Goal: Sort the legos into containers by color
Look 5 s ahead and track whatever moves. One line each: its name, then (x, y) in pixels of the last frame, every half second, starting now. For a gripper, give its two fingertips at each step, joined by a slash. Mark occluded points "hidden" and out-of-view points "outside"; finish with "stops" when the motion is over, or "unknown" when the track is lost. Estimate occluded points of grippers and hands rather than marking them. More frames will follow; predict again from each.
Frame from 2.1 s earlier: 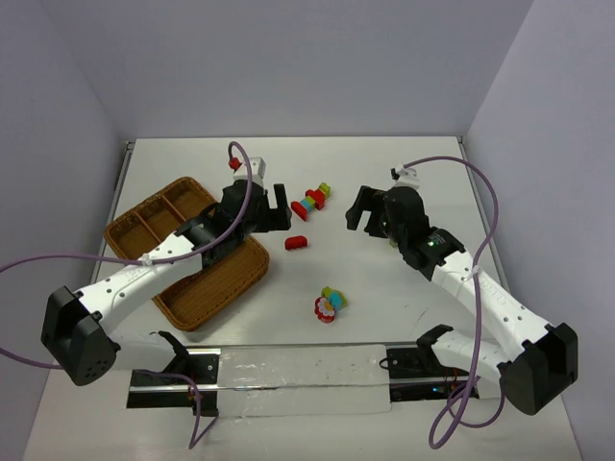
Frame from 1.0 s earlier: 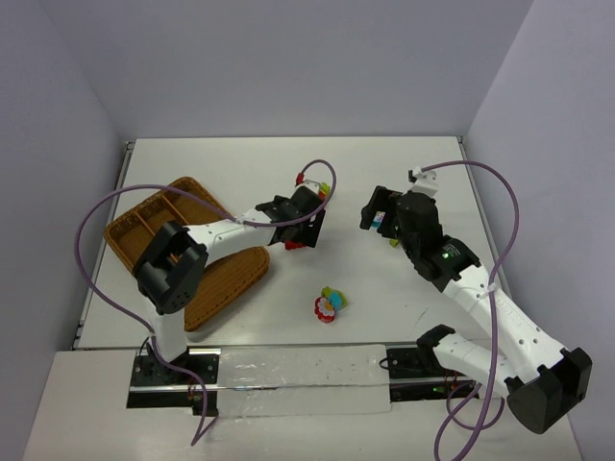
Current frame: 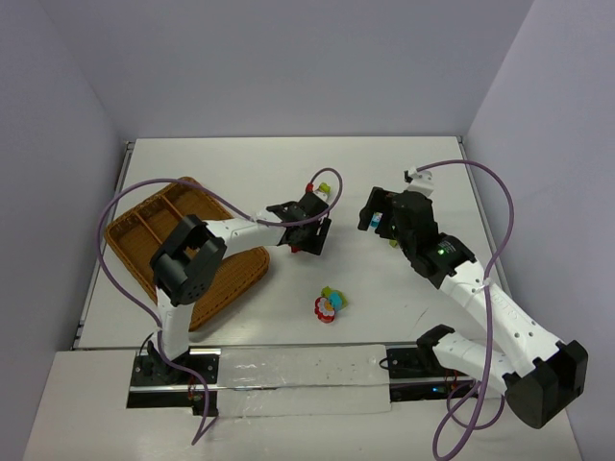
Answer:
red rounded lego brick: (299, 244) (304, 246) hidden (193, 199) (192, 210) (203, 221) stops
robot's left gripper: (294, 242)/(317, 250) (304, 245)/(309, 246) (231, 183)/(238, 180) (182, 204)/(187, 200) (176, 210)/(199, 193) (253, 212)/(282, 206) (300, 277)/(327, 285) (324, 280)/(347, 282) (318, 293)/(342, 291) (319, 295)/(336, 293) (321, 298)/(338, 297)

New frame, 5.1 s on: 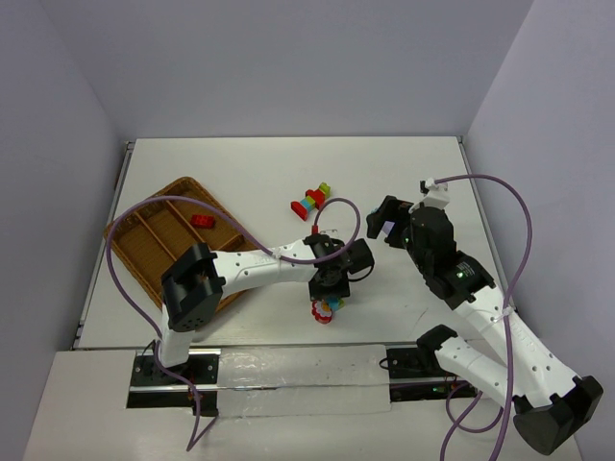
red flower lego piece: (322, 310) (315, 306) (305, 273) (304, 251) (309, 249) (312, 251) (303, 247) (291, 252) (292, 259) stops
blue lego brick: (332, 302) (327, 300) (315, 268) (312, 244) (315, 239) (316, 243) (309, 239) (300, 246) (302, 254) stops
lime green lego brick: hidden hidden (317, 238) (318, 234) (319, 228) (322, 230) (347, 239) (367, 249) (373, 254) hidden hidden
lime green lego brick: (338, 301) (334, 300) (325, 268) (322, 244) (326, 239) (329, 243) (350, 249) (367, 259) (369, 263) stops
robot's left gripper: (321, 299)/(337, 297) (327, 301)/(333, 300) (303, 254)/(309, 253) (302, 240)/(308, 239) (310, 237)/(316, 235) (311, 240)/(317, 238) (304, 236)/(309, 234) (294, 242)/(300, 240) (292, 251)/(311, 248) (288, 230)/(318, 221) (219, 225)/(245, 207)
robot's right gripper: (369, 216)/(401, 223) (370, 215)/(402, 222) (354, 224)/(383, 227) (332, 228)/(352, 232) (324, 237)/(338, 239) (324, 237)/(331, 239) (354, 228)/(363, 230) (359, 252)/(383, 257) (363, 239)/(391, 246) (355, 236)/(383, 240) (300, 254)/(327, 246)

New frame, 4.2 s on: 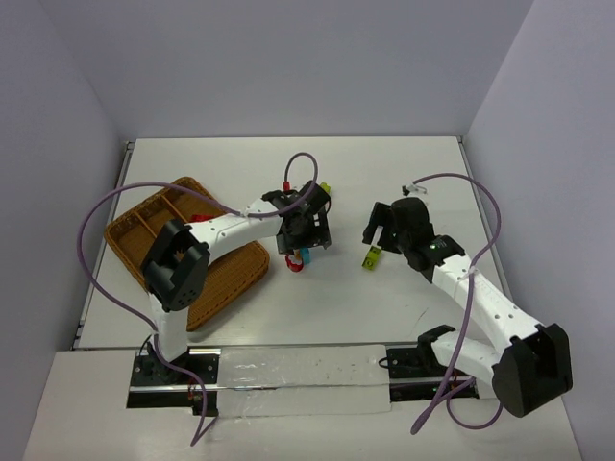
red flower lego piece: (295, 259) (295, 259) (295, 259) (297, 258) (308, 248) (319, 237) (320, 235) (316, 231) (303, 226) (250, 215) (197, 205)
blue lego brick: (305, 255) (305, 255) (305, 255) (305, 255) hidden hidden hidden hidden (339, 231) stops
robot's left gripper: (294, 252)/(324, 247) (243, 209)/(271, 193) (218, 231)/(245, 213) (218, 236)/(245, 219) (242, 238)/(267, 222) (291, 240)/(309, 231) (307, 242)/(323, 235) (316, 237)/(321, 235) (298, 224)/(304, 221) (198, 216)/(204, 209) (179, 213)/(198, 192)
robot's right gripper: (366, 233)/(394, 240) (325, 247)/(353, 244) (297, 255)/(321, 248) (301, 248)/(305, 247) (327, 225)/(334, 225) (332, 231)/(339, 231) (330, 233)/(337, 232) (331, 233)/(338, 232) (343, 229)/(350, 229) stops

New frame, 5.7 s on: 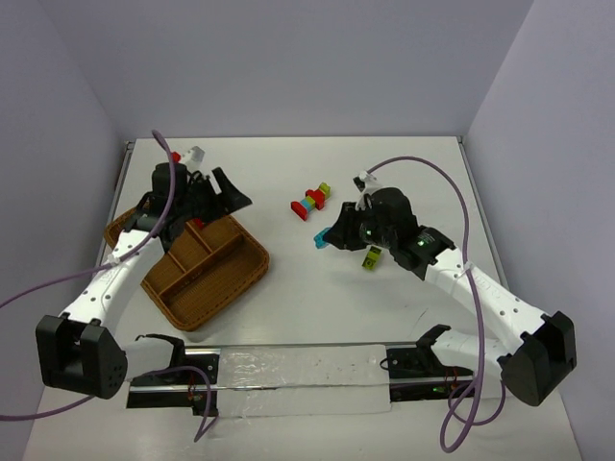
blue lego brick: (323, 238) (275, 245) (240, 254) (253, 263) stops
lime green lego brick: (374, 254) (374, 254) hidden hidden (374, 254) (367, 256) (337, 265) (337, 269) (338, 271) hidden (318, 250)
lime green lego brick: (369, 263) (369, 263) (369, 263) (369, 263) (369, 263) (365, 265) (349, 271) (346, 274) (341, 279) (336, 278) (323, 265)
robot's left gripper: (230, 208)/(250, 200) (195, 178)/(219, 162) (168, 196)/(194, 175) (171, 206)/(197, 186) (183, 212)/(209, 194) (188, 212)/(213, 194) (189, 213)/(214, 195) (193, 216)/(219, 199) (196, 216)/(222, 200) (210, 210)/(235, 194) (262, 220)/(284, 214)
robot's right gripper: (325, 236)/(331, 236) (270, 241)/(275, 239) (223, 250)/(239, 246) (265, 236)/(287, 231) (364, 241)/(390, 248) (359, 246)/(382, 252) (324, 256)/(346, 256) (321, 268)/(346, 265) (329, 277)/(348, 273) (331, 279)/(342, 276) (317, 258)/(327, 254)

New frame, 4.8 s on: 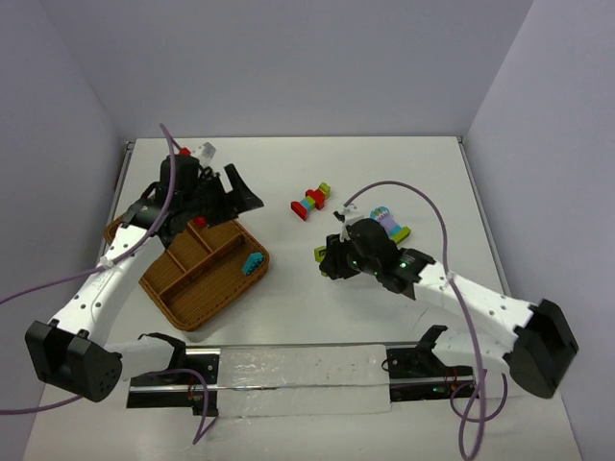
lime green lego brick: (321, 254) (315, 249) (313, 252) (313, 253) (308, 249) (291, 240) (211, 225) (169, 220) (178, 232) hidden hidden
lime green lego brick: (326, 268) (321, 264) (319, 266) (319, 267) (320, 264) (327, 255) (324, 257) (319, 259) (311, 255) stops
robot's left gripper: (238, 213)/(262, 202) (285, 234)/(304, 232) (298, 244)/(315, 244) (309, 249)/(322, 250) (310, 248)/(316, 248) (286, 234)/(293, 233) (199, 207)/(204, 202) (157, 225)/(162, 218) (153, 229)/(173, 206) (234, 239)/(258, 228) (263, 248)/(285, 244)
robot's right gripper: (321, 266)/(331, 262) (315, 261)/(324, 256) (314, 264)/(323, 259) (314, 264)/(323, 259) (313, 264)/(323, 259) (323, 254)/(333, 250) (323, 258)/(333, 254) (313, 260)/(322, 257) (309, 260)/(318, 257) (305, 258)/(315, 257) (305, 246)/(314, 249)

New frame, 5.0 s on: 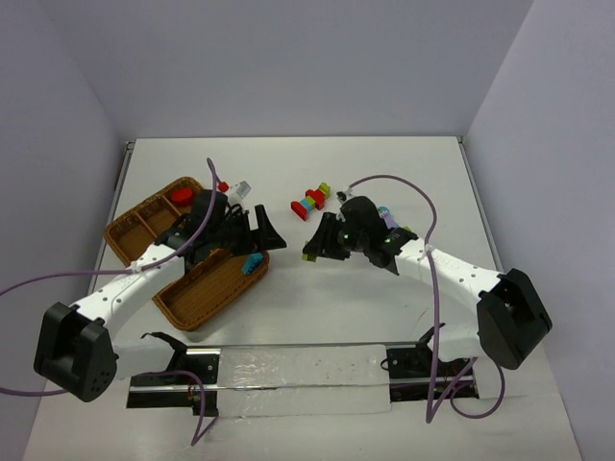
lime green lego brick: (309, 254) (305, 247) (301, 240) (299, 238) (285, 235) (202, 215) (167, 226) (172, 232) hidden hidden hidden
robot's left gripper: (262, 248)/(285, 244) (277, 252)/(298, 253) (286, 248)/(302, 249) (298, 246)/(303, 246) (288, 243)/(294, 243) (201, 223)/(208, 218) (165, 230)/(170, 225) (162, 226)/(183, 206) (224, 215)/(250, 206) (250, 212)/(276, 204) (252, 214)/(278, 206)
robot's right gripper: (305, 249)/(314, 252) (296, 238)/(303, 243) (294, 235)/(301, 240) (296, 236)/(302, 242) (299, 229)/(315, 241) (337, 210)/(359, 219) (339, 217)/(362, 225) (343, 219)/(369, 226) (369, 202)/(397, 212) (380, 204)/(408, 215) (360, 229)/(387, 239)

